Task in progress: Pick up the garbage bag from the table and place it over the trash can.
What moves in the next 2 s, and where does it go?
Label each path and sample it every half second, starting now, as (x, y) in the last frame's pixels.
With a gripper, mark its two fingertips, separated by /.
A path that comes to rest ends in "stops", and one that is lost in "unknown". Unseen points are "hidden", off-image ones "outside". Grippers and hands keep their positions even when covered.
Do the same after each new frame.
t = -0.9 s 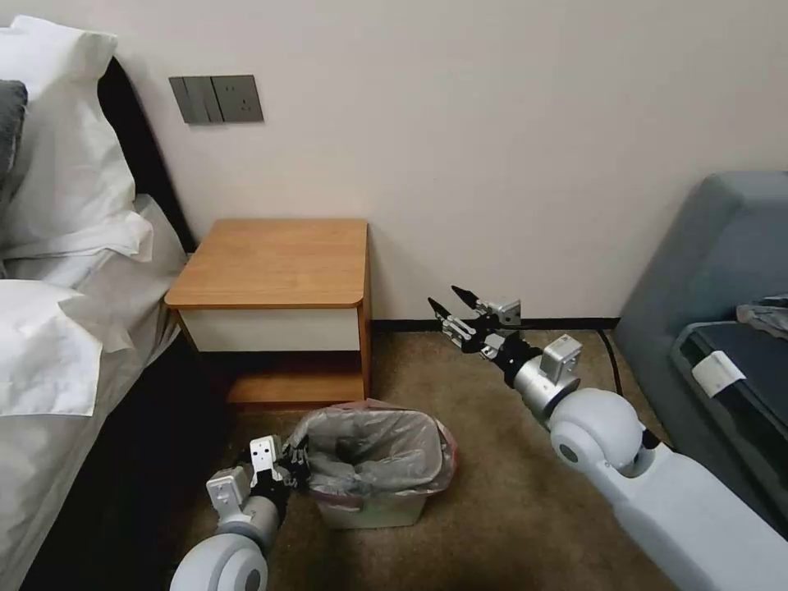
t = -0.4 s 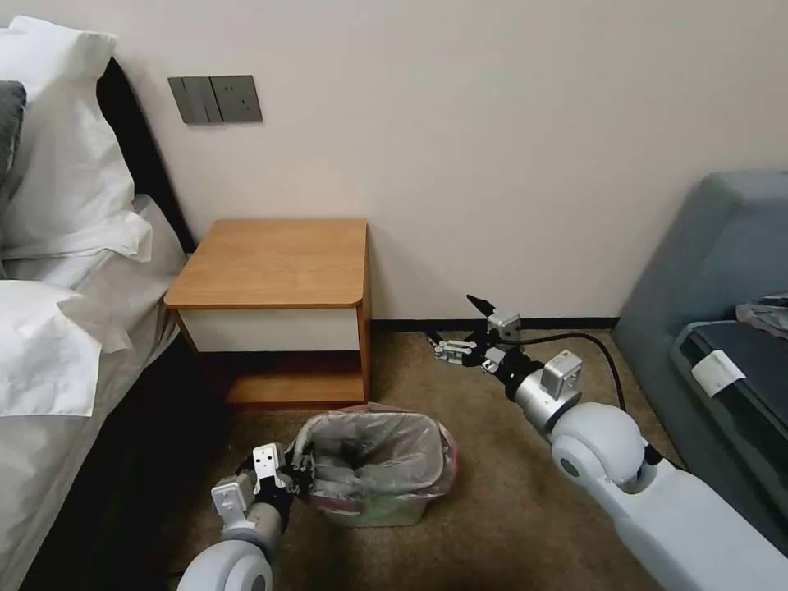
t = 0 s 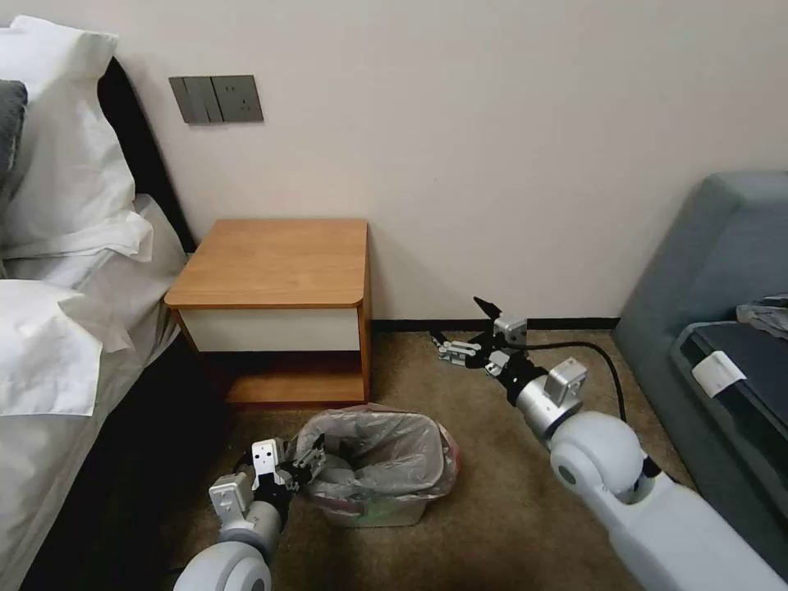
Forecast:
robot's left gripper: (285, 441)/(324, 432) (260, 440)/(312, 427) (281, 438)/(330, 425) (240, 396)/(295, 393) (240, 397)/(295, 394)
robot's right gripper: (476, 300)/(429, 323) (479, 341)/(430, 358) (475, 354)/(426, 372) (504, 368)/(448, 380) (504, 367)/(449, 380)

